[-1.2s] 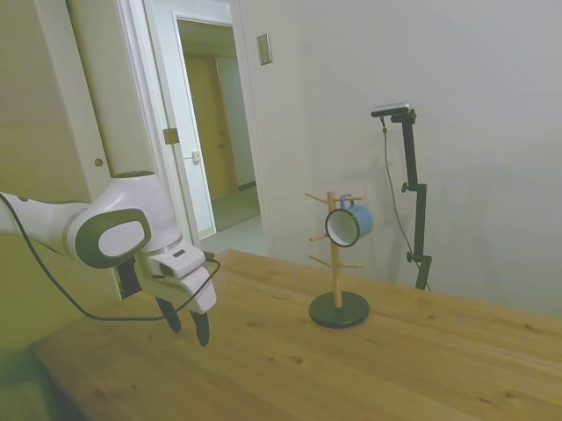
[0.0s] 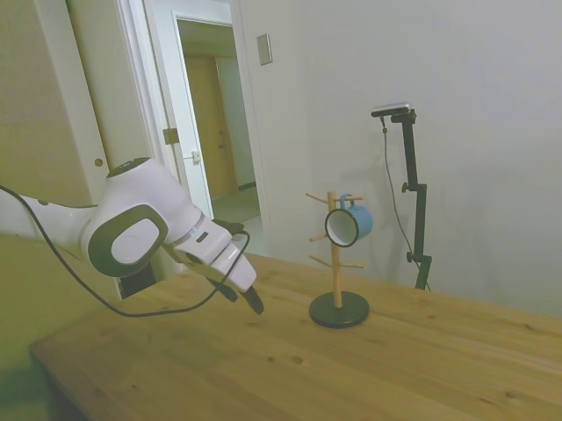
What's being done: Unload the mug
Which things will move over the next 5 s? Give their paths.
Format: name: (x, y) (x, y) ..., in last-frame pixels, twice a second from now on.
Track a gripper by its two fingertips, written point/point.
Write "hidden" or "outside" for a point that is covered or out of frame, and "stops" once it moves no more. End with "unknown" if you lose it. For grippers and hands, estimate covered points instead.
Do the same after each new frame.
blue enamel mug: (349, 224) (348, 224) (348, 224) (348, 224) (348, 223) (347, 222) (343, 222) (335, 221) (333, 218) (331, 219) (331, 227)
gripper: (262, 309)/(238, 298) (304, 277)/(279, 268) (342, 250)/(317, 243) (357, 237)/(331, 231) (364, 224)/(338, 221) (371, 226)/(345, 222) (365, 223)/(343, 221) (359, 222)/(350, 221) (354, 223)/(354, 223) (350, 223)/(350, 223) (356, 232)/(356, 232)

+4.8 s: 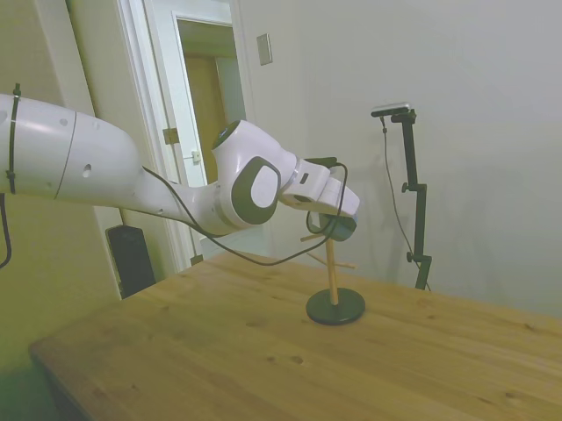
blue enamel mug: (332, 221) (328, 237) (259, 271) (225, 309) (240, 327) (256, 327) (269, 330) (269, 330) (273, 332) (278, 332) (278, 332)
gripper: (353, 227)/(353, 227) (351, 246)/(351, 246) (272, 279)/(272, 279) (245, 325)/(245, 325) (260, 345)/(260, 345) (273, 337)/(273, 337) (287, 344)/(287, 344) (284, 345)/(284, 345) (287, 346)/(287, 346) (291, 344)/(289, 344) (299, 342)/(284, 335)

